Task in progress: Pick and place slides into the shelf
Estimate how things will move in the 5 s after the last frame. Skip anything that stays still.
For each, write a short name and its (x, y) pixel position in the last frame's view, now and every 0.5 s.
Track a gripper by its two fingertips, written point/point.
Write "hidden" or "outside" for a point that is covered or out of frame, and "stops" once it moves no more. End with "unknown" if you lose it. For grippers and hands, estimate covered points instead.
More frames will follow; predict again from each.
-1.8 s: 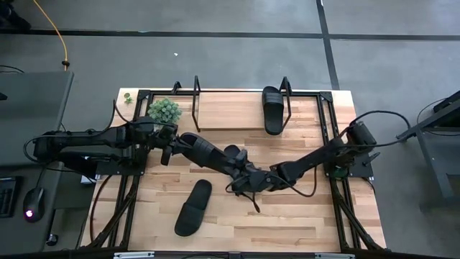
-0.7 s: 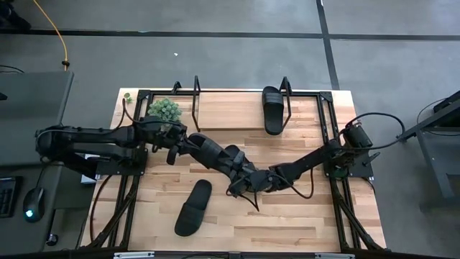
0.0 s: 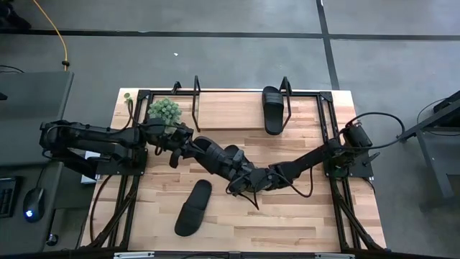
black slide sandal: (217, 162) (220, 165) (222, 170) (223, 171) (224, 173) (225, 169) (228, 163) (232, 155) (234, 145) (237, 130) (241, 119)
robot's left gripper: (205, 155)/(205, 155) (209, 157)/(209, 157) (211, 158)/(211, 158) (211, 158)/(211, 158) (211, 160)/(210, 162) (211, 156)/(209, 164) (208, 149)/(207, 158) (200, 146)/(199, 155) (200, 141)/(200, 151) (200, 134)/(201, 144) (200, 128)/(201, 139)
robot's right gripper: (218, 167)/(217, 159) (217, 165)/(217, 158) (216, 164)/(216, 162) (216, 162)/(216, 162) (217, 163)/(217, 163) (219, 159)/(219, 159) (224, 151)/(224, 151) (230, 143)/(230, 143) (234, 133)/(234, 133) (238, 115)/(238, 115) (240, 104)/(240, 104)

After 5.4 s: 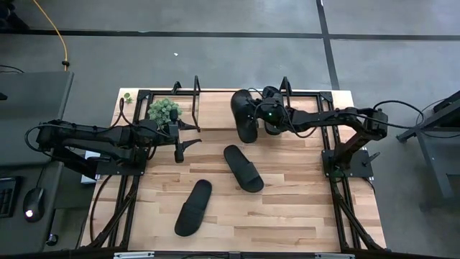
black slide sandal: (244, 116) (247, 112) (250, 108) (252, 108) stops
robot's right gripper: (245, 101)/(245, 101) (250, 97)/(250, 97) (253, 96)/(253, 96) (255, 95)/(255, 95) (254, 96)/(254, 96) (256, 94)/(256, 94) (257, 95)/(257, 95) (257, 96)/(257, 96) (257, 97)/(259, 94) stops

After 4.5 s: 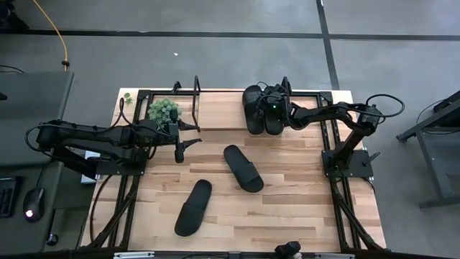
robot's right gripper: (256, 98)/(261, 92) (255, 99)/(261, 92) (257, 103)/(262, 96) (254, 105)/(259, 98) (252, 105)/(258, 98) (260, 101)/(266, 95) (260, 102)/(266, 95) (256, 106)/(262, 99) (248, 111)/(254, 103) (245, 126)/(250, 116) (243, 144)/(248, 134)

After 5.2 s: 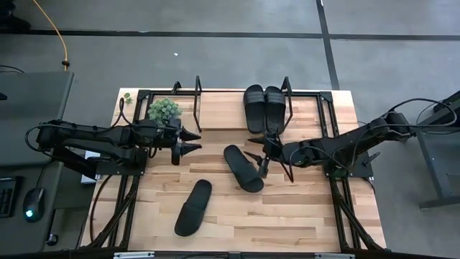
robot's left gripper: (201, 139)/(201, 146) (206, 150)/(204, 158) (211, 153)/(209, 161) stops
robot's right gripper: (244, 151)/(247, 140) (244, 160)/(247, 149) (248, 171)/(249, 159) (252, 176)/(252, 164) (254, 180)/(255, 168) (255, 180)/(256, 169) (253, 183)/(253, 173) (253, 186)/(254, 176) (252, 190)/(253, 181) (252, 192)/(253, 183) (251, 187)/(251, 179)

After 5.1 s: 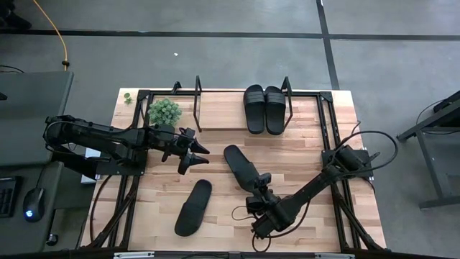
robot's right gripper: (251, 186)/(251, 178) (252, 185)/(251, 177) (251, 185)/(251, 176) (251, 185)/(251, 176) (251, 183)/(251, 175) (248, 181)/(249, 173) (247, 176)/(248, 168) (247, 174)/(248, 168) (247, 172)/(248, 171) (249, 171)/(249, 171) (244, 168)/(244, 168)

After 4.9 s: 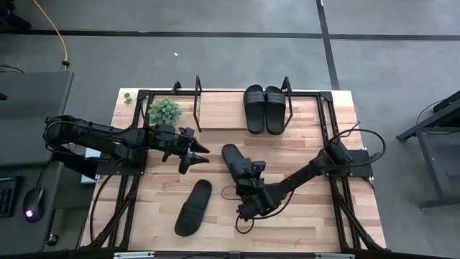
black slide sandal: (239, 169) (237, 167) (236, 160) (238, 145) (231, 129) (222, 118) (219, 114) (218, 111) (216, 109) stops
robot's left gripper: (209, 153)/(209, 161) (209, 154)/(208, 162) (209, 155)/(208, 163) (205, 148)/(203, 157) (202, 139)/(201, 149) (195, 135)/(194, 144) stops
robot's right gripper: (245, 169)/(245, 169) (244, 165)/(244, 165) (243, 162)/(243, 162) (245, 146)/(245, 146) (237, 129)/(237, 129) (227, 116)/(227, 116) (225, 110)/(225, 110) (221, 111)/(221, 110) (221, 105)/(221, 104) (219, 111)/(220, 107) (213, 119)/(215, 109)

